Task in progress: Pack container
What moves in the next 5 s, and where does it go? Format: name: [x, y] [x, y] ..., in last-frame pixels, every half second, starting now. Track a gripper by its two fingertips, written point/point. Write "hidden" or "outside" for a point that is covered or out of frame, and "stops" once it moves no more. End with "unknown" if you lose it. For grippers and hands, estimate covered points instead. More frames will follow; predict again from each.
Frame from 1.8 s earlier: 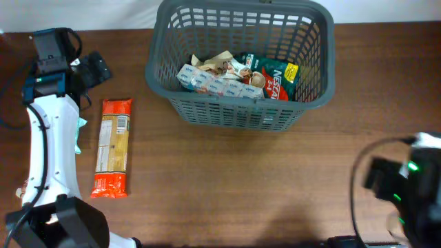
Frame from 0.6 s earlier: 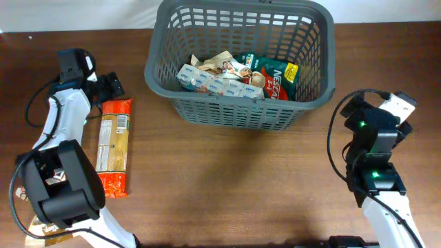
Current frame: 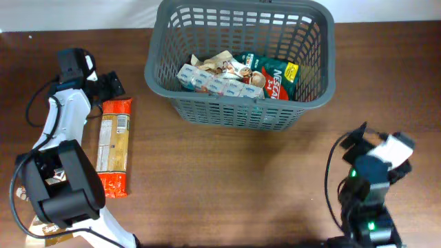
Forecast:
orange spaghetti packet: [113, 148] [115, 150] [114, 147] [81, 26] [225, 33] [229, 54] [233, 71] stops
small teal packet: hidden hidden hidden [70, 134] [70, 134] hidden hidden [70, 134] [71, 134] [73, 112] [151, 38]
robot's left gripper: [89, 98]/[118, 85] [106, 128]/[133, 120] [110, 128]/[114, 127] outside outside/[246, 3] [238, 34]/[244, 51] outside [53, 109]/[92, 109] [59, 130]/[90, 130] [81, 130]/[83, 130] outside
robot's right gripper: [365, 126]/[400, 149] [367, 140]/[402, 164] [370, 139]/[405, 164] [370, 139]/[405, 164] [371, 138]/[406, 163] [372, 136]/[406, 161] [370, 136]/[404, 160] stops

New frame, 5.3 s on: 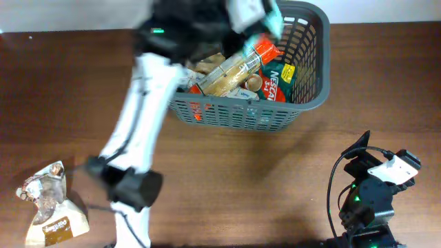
small teal packet: [265, 28] [280, 85] stops
robot's left gripper: [269, 24]/[270, 27] [266, 49]/[275, 81] [61, 15]/[99, 22] outside/[18, 98] [44, 196]/[85, 182] [59, 200]/[100, 198] [37, 215]/[67, 188] [56, 198]/[81, 182] [35, 197]/[69, 187] [33, 195]/[67, 185] [39, 192]/[65, 178]
robot's right gripper: [368, 133]/[403, 157] [366, 133]/[401, 155] [364, 133]/[399, 155] [362, 133]/[397, 154] [356, 131]/[391, 150] [352, 131]/[388, 148] [351, 131]/[387, 148] [350, 131]/[386, 148] [349, 133]/[385, 150] stops

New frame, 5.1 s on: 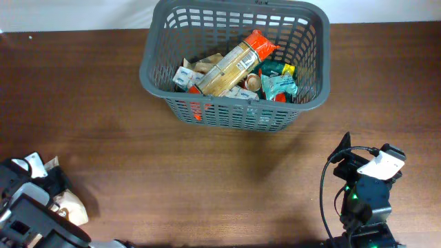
cream and brown snack pouch: [52, 200] [47, 159] [119, 68] [243, 36] [269, 77] stops
robot's left gripper: [41, 190]/[63, 178] [53, 175]/[53, 175] outside [279, 38]/[279, 38] [281, 64]/[287, 93] outside/[225, 7] [43, 94]/[115, 126] outside outside stops
robot's right gripper: [348, 135]/[384, 152] [348, 135]/[384, 152] [348, 135]/[384, 152] [347, 135]/[383, 151] [346, 133]/[383, 148] [403, 109]/outside outside outside outside stops

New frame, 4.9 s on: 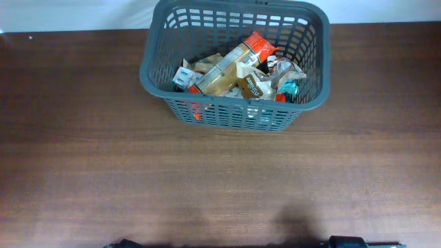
robot's left gripper: outside outside outside outside outside outside outside outside outside outside [88, 155]/[144, 167]
robot's right gripper: outside outside outside [333, 161]/[395, 151] [344, 143]/[397, 142] [325, 141]/[365, 140] [319, 148]/[355, 147] stops

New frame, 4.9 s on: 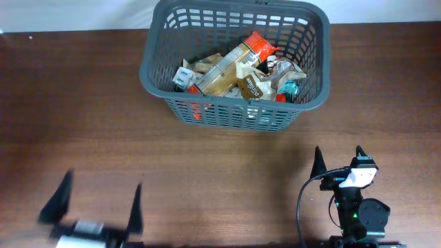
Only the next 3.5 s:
robot's left gripper: [71, 176]/[133, 187] [112, 142]/[157, 151] [119, 150]/[157, 156] stops

